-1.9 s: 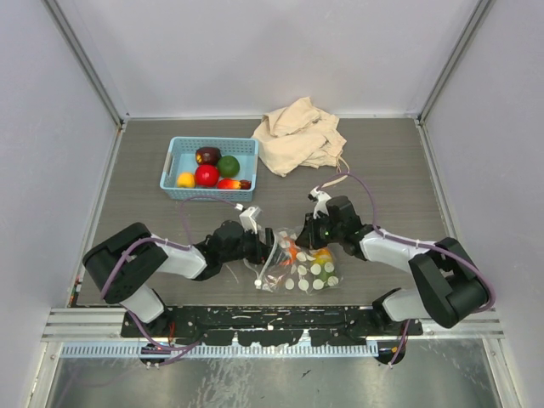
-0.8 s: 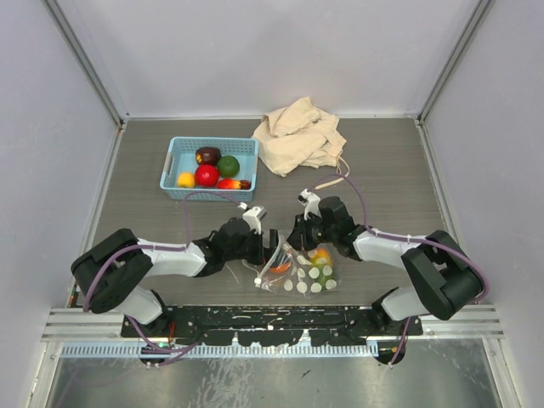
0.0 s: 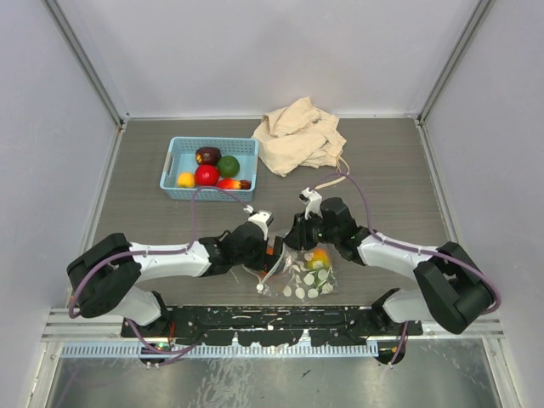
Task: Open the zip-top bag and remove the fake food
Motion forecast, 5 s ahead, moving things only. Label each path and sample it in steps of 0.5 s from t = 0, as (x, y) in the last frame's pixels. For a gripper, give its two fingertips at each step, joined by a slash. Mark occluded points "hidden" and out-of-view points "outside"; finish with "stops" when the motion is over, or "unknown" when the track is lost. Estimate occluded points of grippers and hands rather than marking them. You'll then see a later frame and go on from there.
fake orange: (269, 262) (265, 260) (264, 259) (264, 260) (263, 260) (263, 262) (260, 257) (257, 254) (246, 247) (232, 219) (218, 193)
orange and green fake mango: (318, 267) (319, 270) (319, 271) (319, 273) (320, 274) (325, 274) (328, 275) stops
robot's left gripper: (259, 257)/(284, 265) (255, 260)/(276, 267) (256, 261)/(277, 267) (257, 262)/(277, 267) (256, 263)/(277, 268) (253, 263)/(272, 267) (251, 257)/(268, 259) (250, 254)/(265, 255) (239, 248)/(255, 247) (222, 219)/(237, 214) (216, 191)/(232, 183)
robot's right gripper: (282, 243)/(286, 241) (289, 245)/(297, 239) (288, 264)/(295, 257) (280, 270)/(286, 264) (282, 268)/(282, 268) (287, 266)/(287, 266) stops

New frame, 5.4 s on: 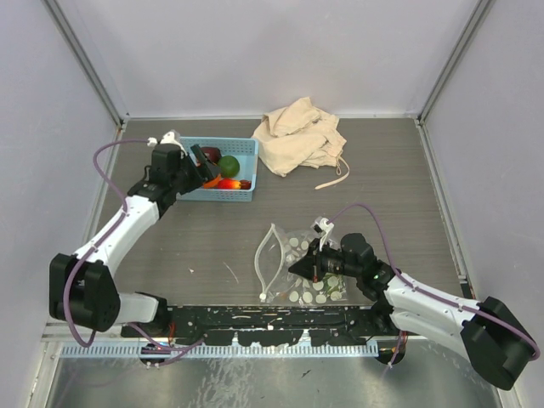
fake orange: (210, 176) (193, 166) (187, 164) stops
robot's left gripper: (198, 180)/(218, 170) (183, 173)/(202, 160) (172, 165)/(194, 146) (193, 177)/(207, 162) (236, 219)/(245, 221) (256, 251)/(260, 251) (276, 266)/(280, 267) (281, 271)/(285, 273) stops
robot's right gripper: (289, 268)/(289, 268) (289, 268)/(289, 268) (289, 268)/(289, 268) (289, 268)/(289, 268) (290, 266)/(290, 266) (291, 268)/(291, 268) (291, 268)/(291, 268) (290, 272)/(295, 265) (313, 245)/(325, 241) (332, 250)/(346, 254) (339, 269)/(343, 270)

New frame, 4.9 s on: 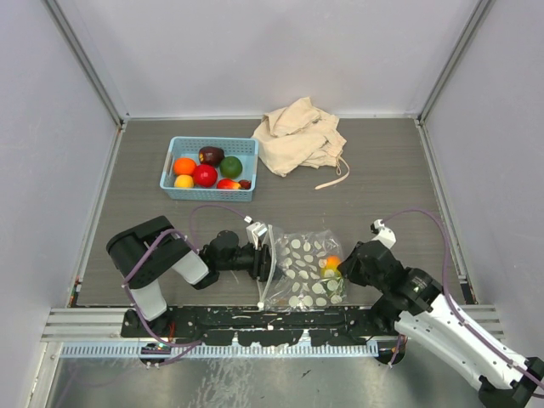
orange and green fake mango: (331, 275) (326, 273) (329, 274) (325, 272) (321, 272) (322, 275) (322, 278) (322, 282) stops
robot's left gripper: (281, 271)/(286, 275) (281, 271)/(286, 275) (282, 271)/(286, 274) (284, 268)/(288, 272) (282, 268)/(288, 272) (282, 266)/(289, 270) (281, 269)/(288, 272) (283, 264)/(290, 266) (271, 264)/(281, 264) (267, 264)/(278, 262) (265, 264)/(275, 262)
robot's right gripper: (339, 268)/(343, 269) (332, 269)/(333, 270) (339, 267)/(339, 267) (335, 270)/(336, 270) (322, 263)/(331, 265) (278, 275)/(293, 270) (268, 286)/(286, 277) (283, 272)/(300, 267) (303, 272)/(328, 274) (325, 270)/(351, 283) (330, 273)/(350, 286)

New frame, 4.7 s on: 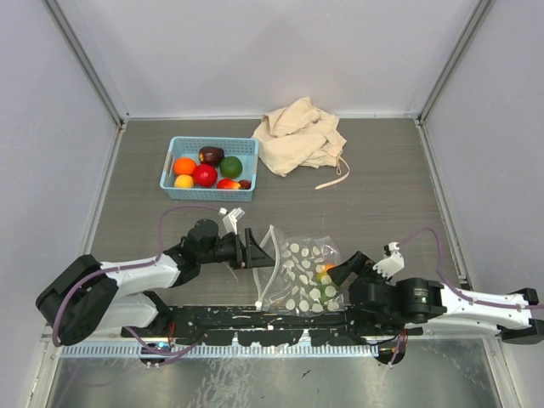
clear polka-dot zip-top bag: (300, 274) (297, 274) (296, 273) (302, 235) (302, 228) (284, 225) (282, 225) (282, 225) (279, 231) stops
orange and green fake mango: (326, 282) (324, 283) (321, 282) (320, 247) (320, 240) (302, 229) (299, 228) stops
robot's left gripper: (264, 263)/(274, 262) (265, 265)/(275, 263) (275, 263)/(278, 262) (273, 228)/(274, 228) (270, 224)/(270, 224) (263, 224)/(263, 223) (262, 223)/(262, 223) (257, 229)/(261, 226) (238, 234)/(248, 230) (232, 243)/(234, 242) (253, 237)/(255, 236)
robot's right gripper: (329, 271)/(351, 285) (330, 277)/(342, 285) (332, 278)/(332, 278) (341, 251)/(341, 251) (344, 236)/(344, 237) (314, 216)/(315, 216) (304, 214)/(304, 214) (308, 212)/(308, 212) (312, 218)/(312, 218) (312, 219)/(312, 219) (303, 221)/(303, 221)

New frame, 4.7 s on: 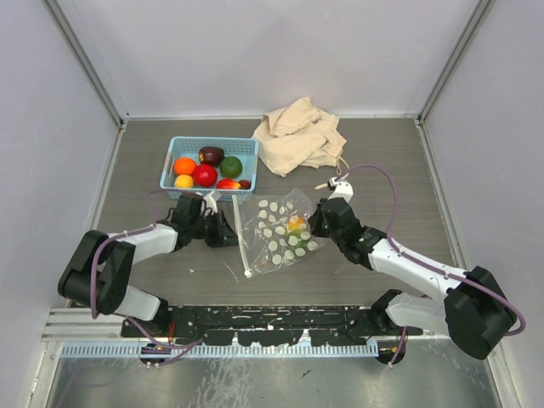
orange and green fake mango: (298, 235) (298, 226) (297, 225) (294, 230) (292, 234) (286, 238) (283, 239) (295, 239) (305, 241) (305, 241) (297, 242)
robot's left gripper: (241, 243)/(242, 242) (255, 235)/(258, 233) (260, 234)/(263, 231) (262, 236)/(266, 234) (261, 239)/(264, 237) (261, 239)/(265, 236) stops
robot's right gripper: (311, 220)/(311, 220) (296, 213)/(297, 213) (310, 224)/(322, 224) (307, 225)/(307, 225) (296, 222)/(296, 222) (294, 218)/(295, 218) (281, 222)/(282, 222) (282, 230)/(282, 230) (313, 238)/(323, 238) (314, 222)/(320, 221) (313, 245)/(314, 245)

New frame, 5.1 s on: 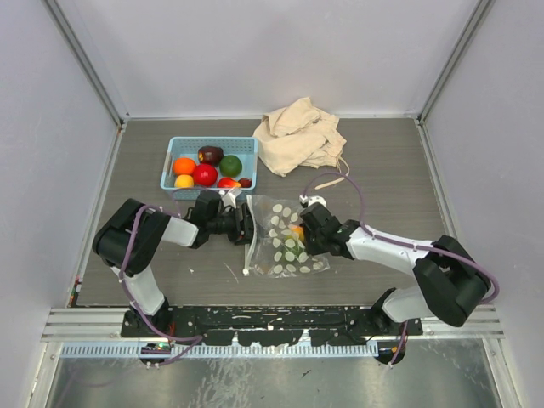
clear polka-dot zip-top bag: (284, 238) (275, 236) (270, 233) (269, 234) (267, 235) (263, 234) (263, 233) (267, 237) (270, 237) (277, 236) (288, 235)
orange and green fake mango: (294, 242) (281, 239) (276, 237) (275, 237) (273, 236) (269, 235) (266, 235) (261, 237) (261, 237) (256, 235) (250, 235)
robot's left gripper: (261, 240)/(269, 235) (262, 240)/(271, 234) (259, 236)/(266, 233) (260, 240)/(268, 237) (262, 246)/(273, 241) (262, 242)/(274, 237) (262, 239)/(272, 234) (258, 240)/(268, 236) (258, 241)/(267, 236) (256, 240)/(265, 236) (248, 239)/(258, 235)
robot's right gripper: (308, 248)/(308, 248) (291, 244)/(297, 242) (288, 238)/(289, 238) (286, 240)/(287, 240) (279, 239)/(280, 239) (274, 242)/(275, 242) (279, 242)/(284, 241) (281, 233)/(298, 228) (283, 245)/(288, 244) (292, 241)/(293, 241) (302, 241)/(302, 241)

